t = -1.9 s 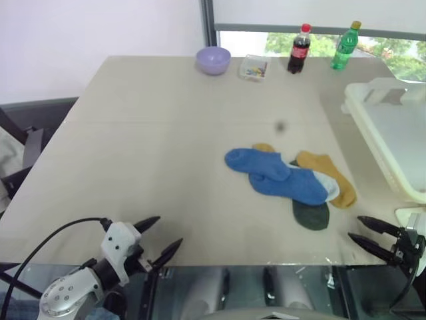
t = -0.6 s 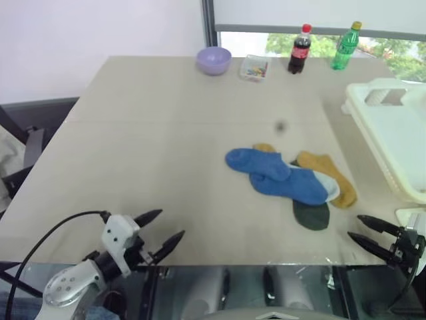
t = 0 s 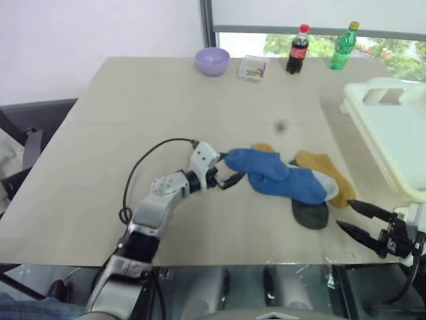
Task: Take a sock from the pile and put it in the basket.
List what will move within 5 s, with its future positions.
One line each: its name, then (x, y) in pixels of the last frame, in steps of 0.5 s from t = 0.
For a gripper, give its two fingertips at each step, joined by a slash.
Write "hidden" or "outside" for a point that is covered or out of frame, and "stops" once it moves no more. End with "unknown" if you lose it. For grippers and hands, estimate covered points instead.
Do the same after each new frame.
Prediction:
blue sock: (258, 163) (258, 165) (258, 166) (244, 178) (225, 195) (207, 213) (203, 218) stops
left gripper: (228, 154)/(246, 172) (229, 163)/(239, 174) (230, 173)/(232, 177) (216, 186)/(221, 194) (195, 201)/(206, 217) (175, 216)/(192, 240) (186, 210)/(202, 235) (211, 190)/(224, 214) (254, 168)/(263, 194) (262, 169)/(270, 195) (263, 171)/(269, 193)
right gripper: (347, 201)/(335, 221) (341, 202)/(331, 224) (336, 203)/(326, 228) (326, 209)/(320, 235) (319, 213)/(316, 241) (312, 218)/(312, 247) (312, 216)/(312, 245) (313, 212)/(312, 240) (314, 210)/(313, 237) stops

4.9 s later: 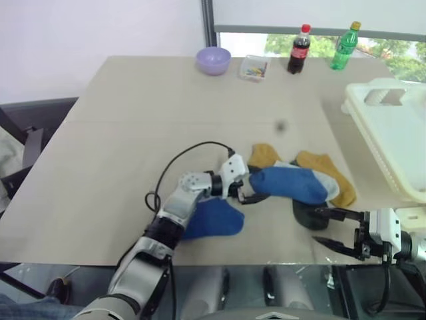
blue sock: (290, 184) (291, 185) (289, 184) (284, 182) (278, 181) (279, 179) (261, 178) (243, 180) (226, 182) (208, 185) (209, 185)
light gray sock: (302, 179) (302, 180) (300, 180) (297, 179) (294, 179) stops
left gripper: (263, 170)/(271, 195) (261, 177)/(264, 187) (259, 176)/(260, 182) (257, 171)/(259, 180) (254, 166)/(258, 179) (257, 167)/(257, 170) (238, 169)/(238, 172) (217, 170)/(221, 178) (196, 170)/(205, 185) (174, 170)/(190, 192) (173, 171)/(190, 192)
right gripper: (314, 210)/(311, 237) (311, 210)/(308, 236) (309, 210)/(306, 236) (307, 209)/(304, 235) (306, 209)/(303, 235) (306, 208)/(302, 232) (305, 207)/(302, 232) (303, 202)/(298, 227) (300, 196)/(294, 220) (298, 190)/(290, 213) (263, 180)/(253, 194)

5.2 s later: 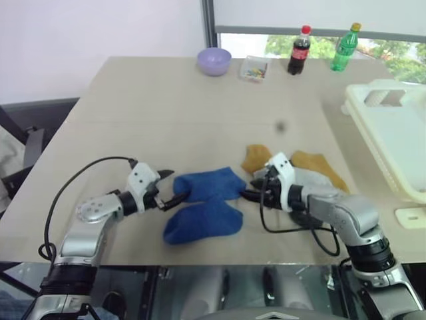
blue sock: (203, 221) (202, 221) (200, 222) (199, 224) (198, 221) (208, 205) (211, 197) (213, 196) (213, 194) stops
blue sock: (210, 185) (212, 184) (207, 199) (201, 218) (198, 221) (210, 203) (213, 195) (213, 195) (213, 193) stops
left gripper: (174, 171)/(190, 192) (184, 185)/(186, 188) (179, 203)/(181, 206) (172, 225)/(174, 229) (169, 231)/(172, 234) (184, 209)/(186, 212) (186, 199)/(188, 202) (186, 191)/(203, 214) (182, 187)/(200, 209) (186, 187)/(203, 207) (186, 189)/(202, 206)
right gripper: (250, 183)/(239, 193) (240, 187)/(238, 189) (237, 199)/(235, 202) (233, 215)/(231, 218) (230, 215)/(229, 218) (240, 209)/(239, 211) (252, 193)/(242, 203) (229, 171)/(222, 189) (219, 178)/(216, 197) stops

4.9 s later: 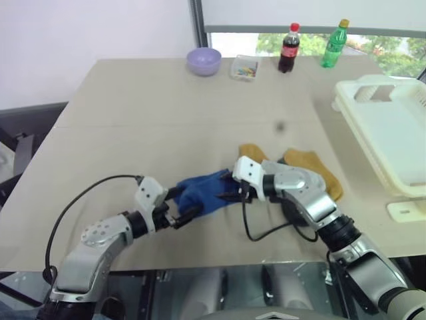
blue sock: (212, 192) (214, 190) (212, 188) (211, 188) (211, 187) (211, 184) stops
blue sock: (212, 191) (214, 189) (212, 186) (211, 187) (211, 185) (211, 183) stops
left gripper: (185, 188)/(203, 207) (192, 193)/(197, 200) (191, 190)/(194, 193) (187, 177)/(197, 199) (186, 174)/(195, 194) (186, 172)/(191, 184) (186, 171)/(188, 174) (187, 168)/(189, 171) (188, 167)/(190, 171) (188, 167)/(192, 173) (185, 160)/(193, 178)
right gripper: (220, 177)/(216, 196) (220, 177)/(216, 196) (219, 177)/(215, 196) (220, 178)/(215, 197) (220, 178)/(216, 197) (220, 178)/(216, 197) (220, 178)/(217, 197) (222, 176)/(218, 195) (224, 174)/(219, 192) (226, 171)/(220, 188) (227, 170)/(220, 187)

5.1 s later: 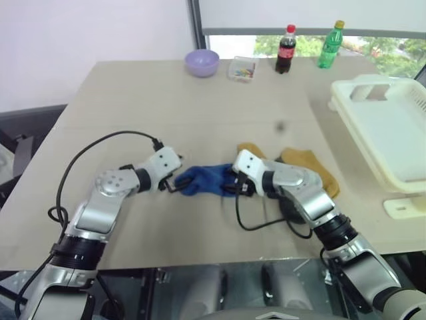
blue sock: (210, 181) (208, 182) (206, 182) (205, 183) (206, 184) (207, 185) (213, 184) (218, 184) (224, 183) (231, 179) (235, 179)
blue sock: (210, 180) (208, 181) (206, 181) (205, 182) (206, 182) (207, 183) (213, 183) (218, 182) (224, 181) (231, 177) (235, 177)
left gripper: (183, 157)/(193, 179) (166, 170)/(179, 183) (165, 181)/(179, 188) (169, 184)/(183, 189) (172, 185)/(187, 189) (175, 184)/(190, 188) (189, 175)/(199, 178) (204, 166)/(209, 169) (215, 160)/(217, 163) (224, 156)/(226, 158) (229, 159)/(231, 161)
right gripper: (226, 171)/(220, 187) (225, 171)/(219, 187) (224, 171)/(218, 189) (214, 172)/(210, 189) (214, 171)/(210, 186) (206, 163)/(201, 180) (208, 165)/(205, 182) (210, 168)/(208, 184) (215, 168)/(213, 184) (228, 161)/(220, 179) (241, 158)/(230, 179)

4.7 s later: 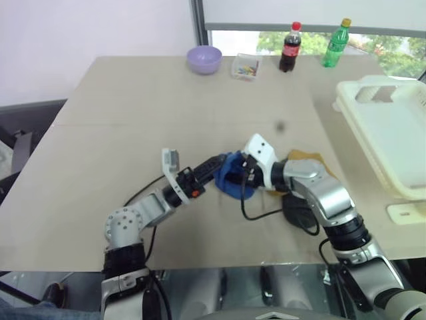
blue sock: (234, 177) (236, 180) (238, 182) (240, 183) (241, 183) (242, 182) (242, 182) (242, 181) (241, 181) (240, 180) (246, 168)
blue sock: (234, 175) (236, 178) (238, 180) (240, 182) (241, 182) (242, 182) (242, 181) (242, 180) (241, 180) (240, 180) (246, 167)
light gray sock: (289, 178) (290, 178) (290, 179) (291, 179) (291, 179) (290, 176) (294, 171) (300, 165) stops
mustard yellow sock: (265, 169) (265, 169) (266, 168) (266, 168) (266, 168) (266, 167) (271, 162) (280, 154) stops
mustard yellow sock: (319, 174) (318, 174) (317, 174) (316, 174) (316, 174) (316, 174) (320, 171) (327, 168) stops
dark green sock: (298, 195) (298, 194) (298, 194) (298, 194) (298, 194) (298, 193) (298, 188) (298, 181) stops
left gripper: (225, 155)/(227, 157) (231, 161)/(233, 164) (237, 167)/(239, 171) (241, 171)/(243, 175) (238, 175)/(240, 178) (237, 177)/(238, 180) (237, 176)/(239, 180) (236, 176)/(238, 179) (235, 175)/(236, 178) (230, 175)/(233, 178) (219, 170)/(231, 179)
right gripper: (235, 157)/(224, 177) (245, 158)/(234, 180) (255, 160)/(243, 183) (255, 160)/(242, 184) (255, 162)/(239, 181) (265, 160)/(247, 176) (268, 159)/(251, 170) (265, 160)/(250, 166) (252, 172)/(241, 176) (241, 180)/(237, 183) (248, 170)/(246, 172)

